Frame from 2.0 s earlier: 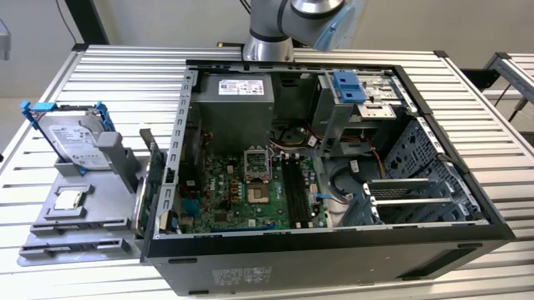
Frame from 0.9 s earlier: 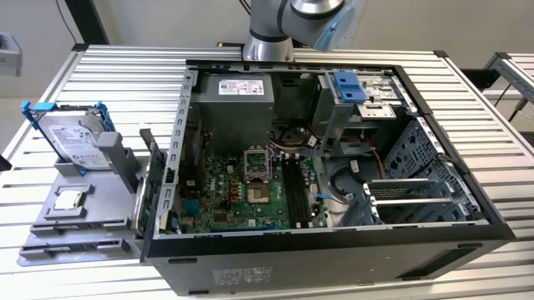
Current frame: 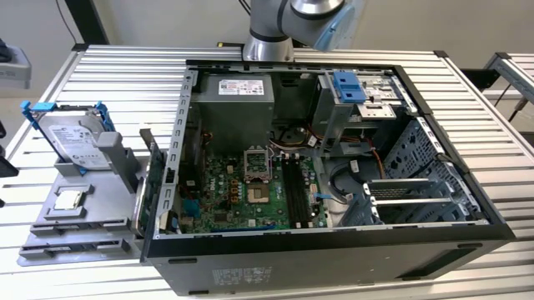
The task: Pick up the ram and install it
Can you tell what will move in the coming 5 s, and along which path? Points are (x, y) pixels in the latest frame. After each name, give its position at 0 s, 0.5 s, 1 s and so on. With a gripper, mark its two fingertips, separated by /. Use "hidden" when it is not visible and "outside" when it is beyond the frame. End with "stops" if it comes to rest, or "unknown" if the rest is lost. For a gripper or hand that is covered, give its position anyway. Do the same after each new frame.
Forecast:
gripper: (11, 161)/outside (15, 165)/outside (20, 169)/outside (26, 173)/outside (30, 177)/(1, 242) (32, 185)/(4, 251) (36, 190)/(9, 255) (40, 193)/(14, 257) (44, 196)/(20, 260) (48, 199)/(24, 262) (52, 202)/(29, 264)

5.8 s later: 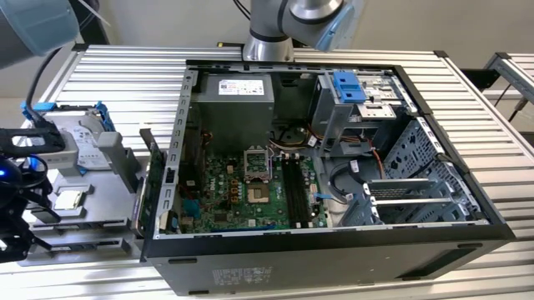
gripper: (56, 209)/(35, 270) (59, 213)/(39, 274) (63, 216)/(42, 277) (66, 219)/(46, 279) (69, 221)/(48, 280) (71, 223)/(52, 282) stops

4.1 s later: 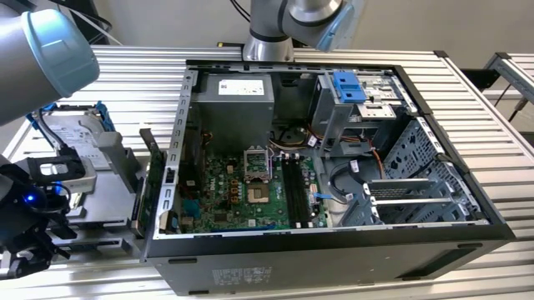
RAM stick: (73, 247) (73, 247) (73, 247) (73, 247) (73, 246) (73, 246) (73, 245) (71, 243) (65, 237) (60, 231) (55, 225)
gripper: (74, 223)/(55, 280) (72, 223)/(53, 280) (72, 223)/(53, 280) (68, 252)/(68, 252) (68, 252)/(68, 252) (68, 252)/(68, 252) (68, 252)/(68, 252) (65, 251)/(65, 251) (57, 246)/(57, 246) (51, 242)/(51, 242) (42, 236)/(42, 236)

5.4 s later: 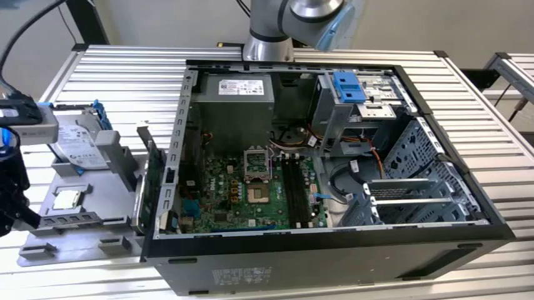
RAM stick: (51, 221) (42, 212) (34, 204) (25, 195) (15, 184) (4, 172) (1, 163) (0, 159) (0, 159) (14, 159) (27, 159)
gripper: (33, 231)/(33, 231) (22, 223)/(22, 223) (10, 216)/(10, 216) outside outside outside outside outside outside outside outside

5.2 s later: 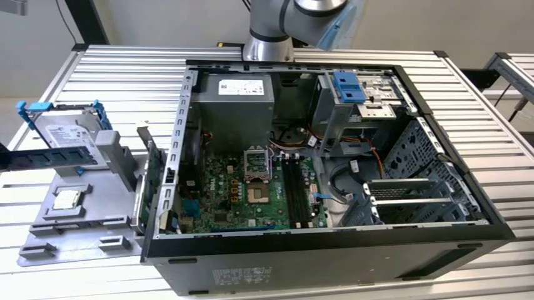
RAM stick: (33, 159) (46, 159) (52, 158) (54, 158) (63, 158) (77, 158) (96, 158) (113, 159) (127, 159) (145, 159) (166, 158)
gripper: (3, 171)/(3, 171) (25, 170)/(25, 170) (25, 170)/(25, 170) (26, 170)/(26, 170) (40, 169)/(40, 169) (61, 168)/(61, 168) (82, 167)/(82, 167) (101, 167)/(101, 167) (117, 167)/(117, 167) (135, 166)/(135, 166) (159, 165)/(159, 165)

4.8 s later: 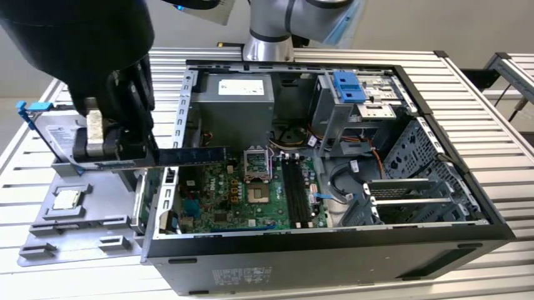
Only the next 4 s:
RAM stick: (156, 158) (180, 157) (204, 156) (227, 155) (249, 154) (271, 153) (294, 152) (313, 152) (332, 152)
gripper: (149, 165)/(149, 165) (173, 164)/(173, 164) (196, 163)/(196, 163) (218, 161)/(218, 161) (240, 160)/(240, 160) (262, 159)/(262, 159) (283, 158)/(283, 158) (303, 157)/(303, 157) (324, 156)/(324, 156)

